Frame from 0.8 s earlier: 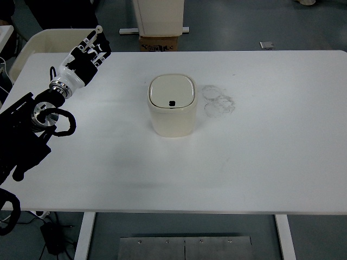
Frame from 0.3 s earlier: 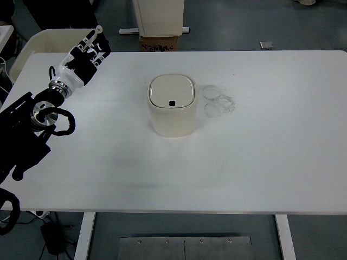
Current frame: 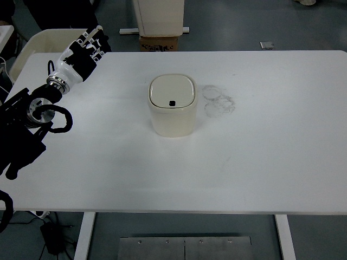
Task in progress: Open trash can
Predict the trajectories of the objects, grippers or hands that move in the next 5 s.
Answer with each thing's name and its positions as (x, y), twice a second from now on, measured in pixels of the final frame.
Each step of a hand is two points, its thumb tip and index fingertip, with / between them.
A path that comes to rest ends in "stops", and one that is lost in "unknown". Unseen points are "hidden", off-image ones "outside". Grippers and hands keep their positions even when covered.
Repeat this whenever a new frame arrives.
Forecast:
cream trash can lid: (172, 91) (172, 91) (172, 91) (172, 91) (172, 91) (172, 91) (172, 91) (172, 91) (172, 91) (172, 90) (171, 71)
black and white robot hand: (107, 37)/(102, 30) (120, 28)/(118, 19) (144, 44)/(143, 29) (158, 74)/(167, 45) (163, 104)/(185, 60) (150, 118)/(182, 78) (150, 127)/(185, 89) (151, 133)/(187, 98) (152, 136)/(188, 100) (152, 133)/(189, 98) (163, 90)/(191, 45)

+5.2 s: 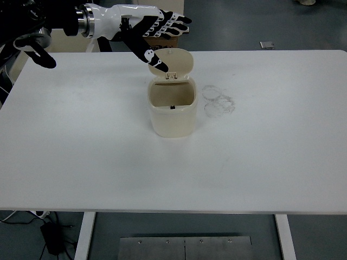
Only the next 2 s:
black and white robot hand: (168, 71)/(191, 22) outside (113, 8)/(113, 1) (102, 36)/(103, 25) (101, 42)/(99, 30)

